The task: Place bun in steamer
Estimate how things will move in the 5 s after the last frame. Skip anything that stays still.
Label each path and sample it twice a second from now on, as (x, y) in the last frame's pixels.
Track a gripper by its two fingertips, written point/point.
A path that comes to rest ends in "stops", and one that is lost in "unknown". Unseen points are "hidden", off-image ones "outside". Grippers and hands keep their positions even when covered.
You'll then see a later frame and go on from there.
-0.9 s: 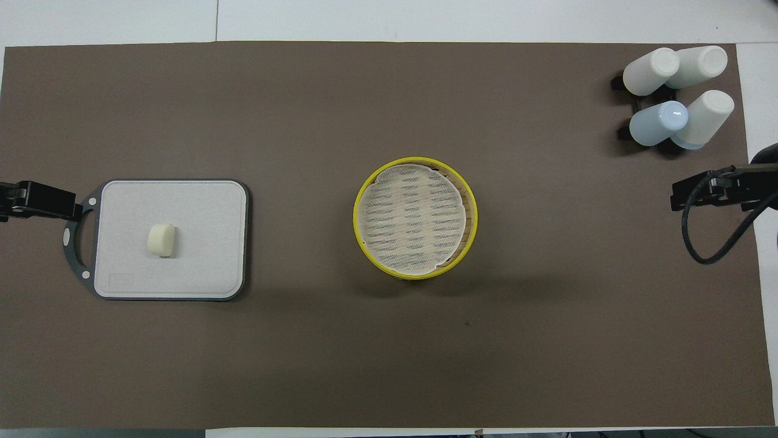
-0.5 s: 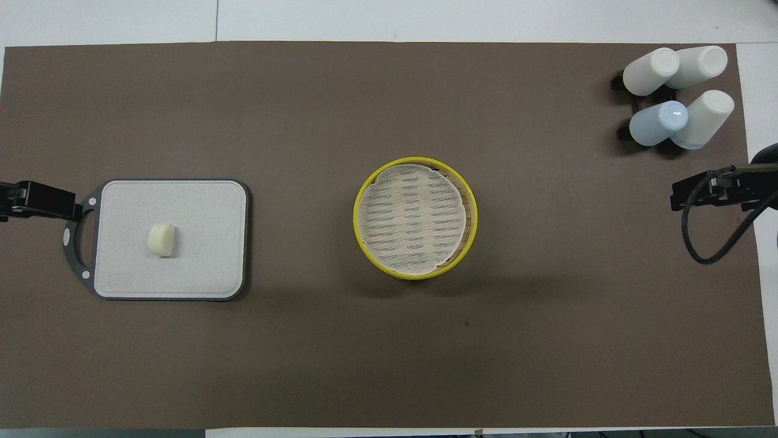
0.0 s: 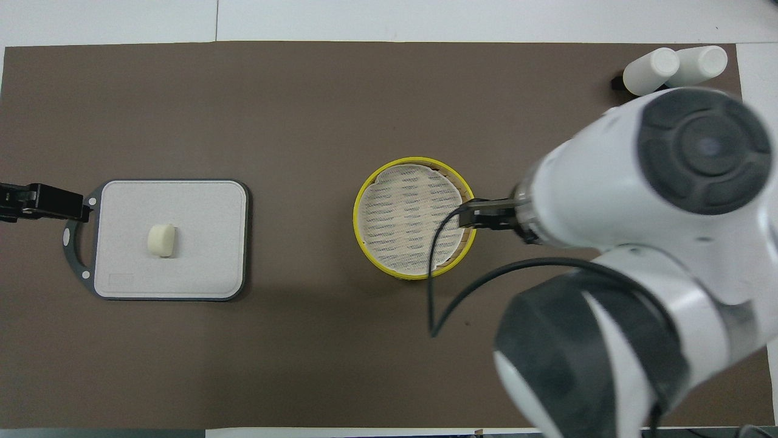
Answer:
pale bun: (162, 240) (162, 240) (162, 240) (167, 240) (174, 234) (196, 212) (272, 204) (356, 211) hidden (410, 232) (410, 232)
yellow-rimmed steamer lid: (416, 218) (416, 218) (416, 218) (416, 218) (440, 215) (532, 203) (606, 196) (637, 194) (643, 191) (619, 189) (511, 195)
left gripper: (89, 217)/(84, 200) (159, 244)/(158, 232) (187, 246)/(187, 235) (183, 245)/(183, 235) (187, 237)/(188, 227) (207, 211)/(212, 198) (281, 201)/(290, 185) (383, 223)/(393, 206) (406, 241)/(416, 224) (394, 220)/(404, 201) (214, 200)/(218, 181)
right gripper: (459, 223)/(462, 206) (372, 224)/(387, 210) (355, 224)/(372, 211) (357, 222)/(368, 213) (380, 218)/(390, 211) (466, 206)/(476, 198) (537, 199)/(546, 192) (566, 197)/(576, 190) (573, 193)/(582, 186) (548, 192)/(558, 184) (441, 200)/(451, 192)

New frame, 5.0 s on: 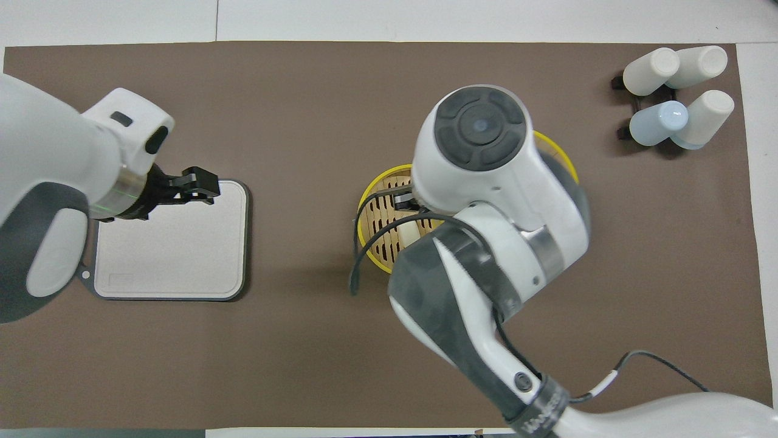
yellow-rimmed steamer lid: (511, 195) (420, 215) (421, 214) (417, 217) stops
left gripper: (214, 200)/(218, 181) (132, 219)/(131, 199) (115, 231)/(113, 211) (114, 220)/(110, 198) (112, 216)/(107, 194) (110, 213)/(105, 193) stops
right gripper: (441, 200)/(451, 192) (359, 220)/(369, 212) (361, 221)/(372, 213) (361, 232)/(377, 220) (379, 209)/(390, 194) (402, 177)/(405, 160) (503, 178)/(505, 159) (587, 185)/(588, 166) (617, 202)/(617, 183) (653, 198)/(654, 178) (656, 191)/(657, 170)

